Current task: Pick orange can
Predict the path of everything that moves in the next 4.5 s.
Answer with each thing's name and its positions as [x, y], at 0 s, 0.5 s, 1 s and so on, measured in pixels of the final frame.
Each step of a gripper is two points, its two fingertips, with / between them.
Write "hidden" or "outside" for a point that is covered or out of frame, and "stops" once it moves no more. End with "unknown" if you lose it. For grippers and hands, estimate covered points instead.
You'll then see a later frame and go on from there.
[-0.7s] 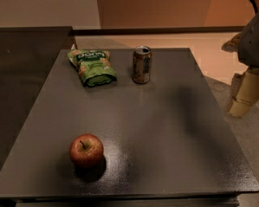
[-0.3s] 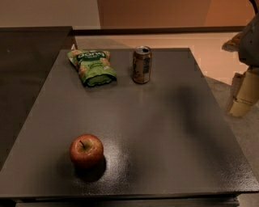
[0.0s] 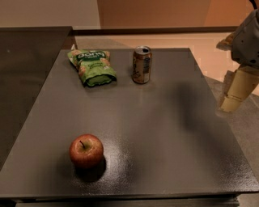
orange can: [142, 65] [142, 65] [142, 65] [142, 65] [142, 65] [142, 65] [142, 65] [142, 65] [141, 63] [140, 57]
robot gripper: [221, 114]/[217, 46] [204, 103]/[208, 44] [185, 93]/[193, 42] [167, 83]/[178, 39] [155, 77]/[167, 39] [144, 73]/[159, 39] [138, 72]/[154, 40] [136, 69]/[145, 49] [135, 65]/[141, 50] [134, 59]/[140, 43]

